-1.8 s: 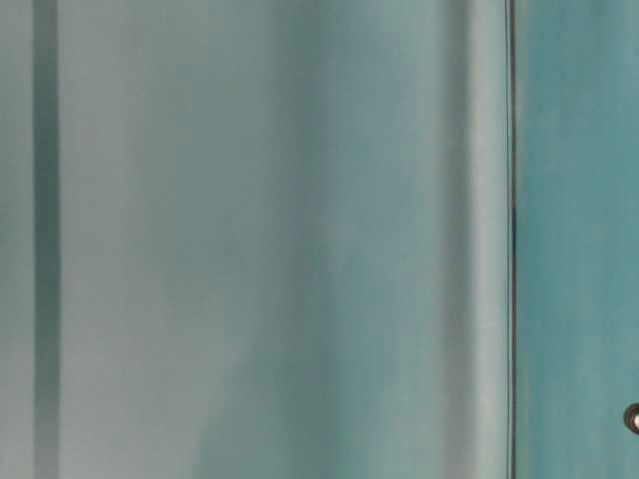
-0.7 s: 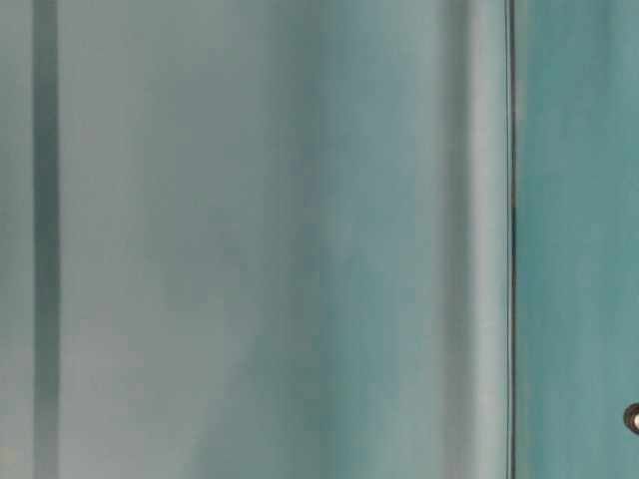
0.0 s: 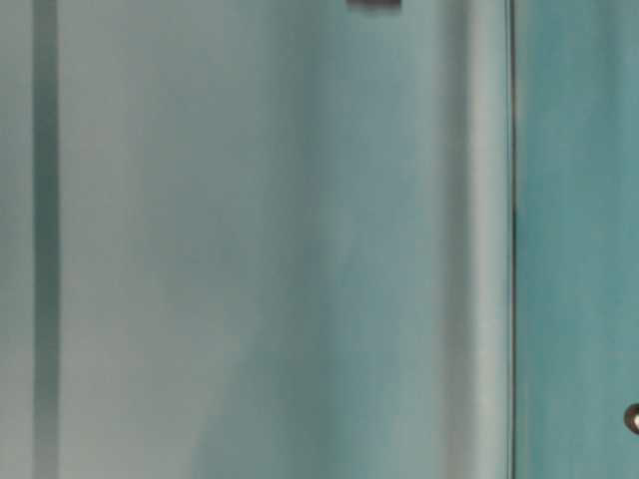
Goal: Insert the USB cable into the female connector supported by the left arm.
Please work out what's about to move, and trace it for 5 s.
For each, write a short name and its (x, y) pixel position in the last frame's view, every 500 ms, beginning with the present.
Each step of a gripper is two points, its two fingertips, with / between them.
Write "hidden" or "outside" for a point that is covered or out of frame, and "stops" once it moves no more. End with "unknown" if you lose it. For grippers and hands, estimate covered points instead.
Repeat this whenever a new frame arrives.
black USB cable: hidden (624, 89) (617, 138) hidden hidden hidden hidden hidden hidden hidden hidden
black robot gripper: outside (631, 88)/(623, 95) (625, 155)/(617, 161) outside outside outside outside outside outside outside outside

